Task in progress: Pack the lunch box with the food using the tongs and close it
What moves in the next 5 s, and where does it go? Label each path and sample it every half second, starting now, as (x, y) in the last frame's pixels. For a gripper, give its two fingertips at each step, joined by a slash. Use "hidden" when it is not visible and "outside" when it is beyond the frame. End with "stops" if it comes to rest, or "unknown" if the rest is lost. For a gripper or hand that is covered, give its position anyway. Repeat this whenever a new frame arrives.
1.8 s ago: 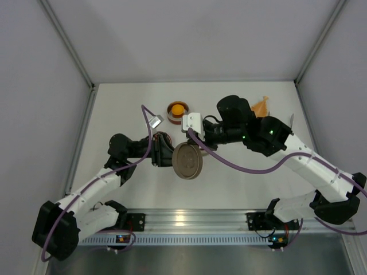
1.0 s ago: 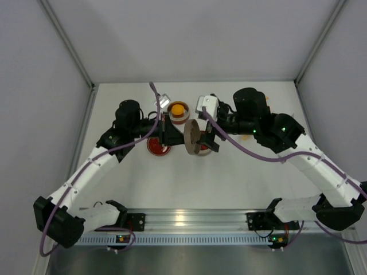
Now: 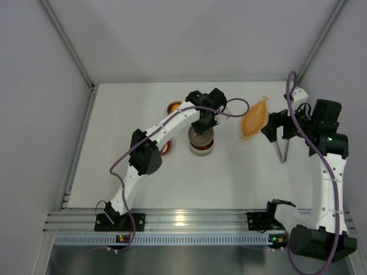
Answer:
brown round lid: (201, 135) (202, 139) (200, 139) (198, 138) (198, 141) (196, 138) (195, 138) (195, 138) (196, 139) (196, 142) (196, 143)
robot's left gripper: (197, 134)/(198, 134) (199, 139)/(199, 140) (196, 137)/(196, 137) (195, 136)/(195, 137) (196, 139)/(196, 139) (192, 135)/(192, 135) (191, 136)/(191, 137) (193, 138)/(193, 138) (191, 136)/(191, 137) (191, 138)/(191, 140) (193, 139)/(194, 141)
robot's right gripper: (262, 129)/(282, 121) (260, 133)/(278, 126) (259, 135)/(276, 127) (258, 136)/(276, 128) (258, 140)/(275, 131) (258, 140)/(275, 132) stops

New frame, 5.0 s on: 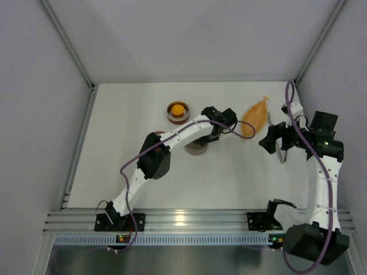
brown round lid: (196, 143) (195, 144) (195, 143) (195, 143) (195, 142) (192, 145) (192, 151) (191, 177) (186, 196) (184, 198) hidden
beige lunch container: (196, 144) (195, 145) (195, 144) (195, 144) (195, 143) (192, 147) (192, 153) (191, 178) (186, 196) hidden hidden
robot's left gripper: (193, 139)/(194, 142) (190, 139)/(191, 142) (191, 139)/(191, 140) (191, 137)/(192, 140) (192, 138)/(193, 139) (189, 145)/(190, 145) (189, 149)/(190, 149) (189, 173)/(189, 173) (185, 194)/(184, 195) (182, 193)/(181, 193) (183, 185)/(182, 186)

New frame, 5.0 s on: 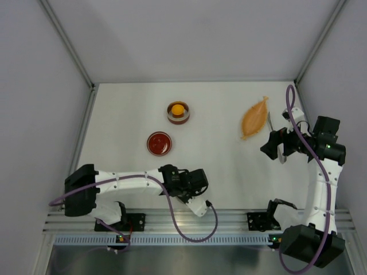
red round lid: (159, 143) (159, 143) (159, 143) (159, 143) (159, 143) (159, 143) (159, 143) (160, 143) (161, 141) (162, 135) (163, 135)
robot's left gripper: (184, 184)/(183, 185) (207, 178)/(207, 179) (214, 181)/(212, 183) (209, 186)/(207, 189) (156, 120)/(163, 126) (141, 134)/(146, 132) (146, 140)/(150, 137) (152, 145)/(155, 143) (155, 145)/(156, 144) (157, 135)/(157, 134) (156, 139)/(156, 137)
robot's right gripper: (261, 148)/(278, 139) (267, 148)/(284, 140) (269, 150)/(286, 142) (268, 150)/(285, 142) (266, 149)/(282, 142) (264, 146)/(279, 140) (257, 145)/(271, 139) (255, 144)/(269, 139) (243, 143)/(256, 136) (217, 140)/(228, 130) (195, 145)/(200, 134)

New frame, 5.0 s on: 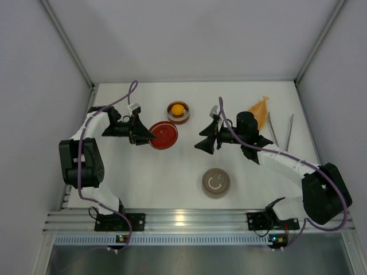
red round lid: (163, 135) (167, 139) (171, 143) (172, 145) (173, 143) (173, 140) (171, 134) (169, 125) (166, 117) (163, 112) (161, 107)
robot's left gripper: (156, 140)/(156, 137) (159, 144)/(159, 142) (164, 147)/(164, 145) (165, 148)/(165, 146) (166, 149)/(167, 146) (166, 146)/(166, 144) (163, 135)/(163, 133) (164, 130)/(164, 126) (159, 120)/(158, 118) (154, 114)/(153, 111) (153, 112)/(152, 109)
robot's right gripper: (194, 145)/(199, 134) (182, 146)/(184, 137) (180, 151)/(181, 145) (176, 158)/(176, 149) (175, 153)/(176, 144) (207, 132)/(208, 123) (207, 119)/(211, 115) (181, 137)/(185, 137) (177, 120)/(180, 122) (166, 103)/(169, 105) (161, 115)/(165, 116)

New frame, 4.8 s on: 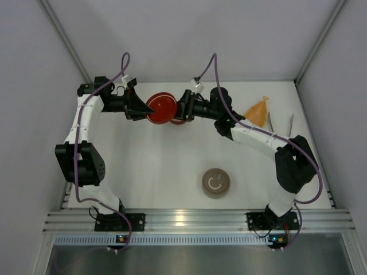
red round lid: (161, 108) (160, 106) (159, 104) (159, 103) (159, 103) (157, 101) (157, 99) (159, 101) (168, 117) (176, 131) (181, 138)
robot's left gripper: (154, 114)/(154, 111) (152, 112)/(152, 109) (152, 111)/(151, 108) (153, 111)/(153, 108) (153, 111)/(153, 108) (152, 111)/(151, 108) (153, 112)/(152, 109) (154, 114)/(154, 111) (156, 120)/(155, 114) (149, 121)/(150, 119) (160, 134)/(165, 141)
robot's right gripper: (163, 113)/(166, 115) (162, 116)/(165, 117) (160, 109)/(163, 110) (159, 105)/(161, 107) (158, 105)/(161, 107) (157, 102)/(160, 104) (155, 97)/(157, 99) (155, 100)/(155, 100) (172, 96)/(172, 96) (186, 101)/(187, 101) (209, 120)/(213, 117)

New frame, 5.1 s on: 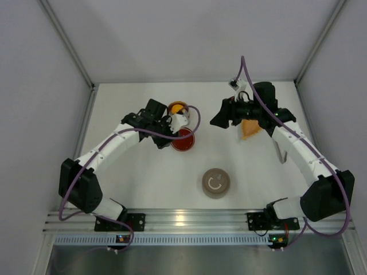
red round lid: (182, 139) (183, 139) (183, 139) hidden hidden (186, 135) (187, 135) (196, 129) (200, 142) (203, 146) (204, 146)
robot's left gripper: (165, 136)/(169, 145) (179, 145)/(179, 151) (187, 146)/(187, 150) (188, 148)/(188, 148) (186, 143)/(187, 149) (192, 132)/(194, 144) (191, 141)/(191, 141) (196, 135)/(196, 135) (197, 145)/(197, 145) (200, 152)/(200, 152) (202, 152)/(202, 152)
robot's right gripper: (211, 122)/(219, 117) (221, 125)/(233, 121) (223, 128)/(235, 123) (224, 127)/(236, 123) (224, 128)/(236, 123) (225, 129)/(238, 124) (227, 130)/(239, 125) (234, 140)/(241, 121) (224, 143)/(225, 117) (215, 147)/(213, 128) (207, 150)/(205, 140)

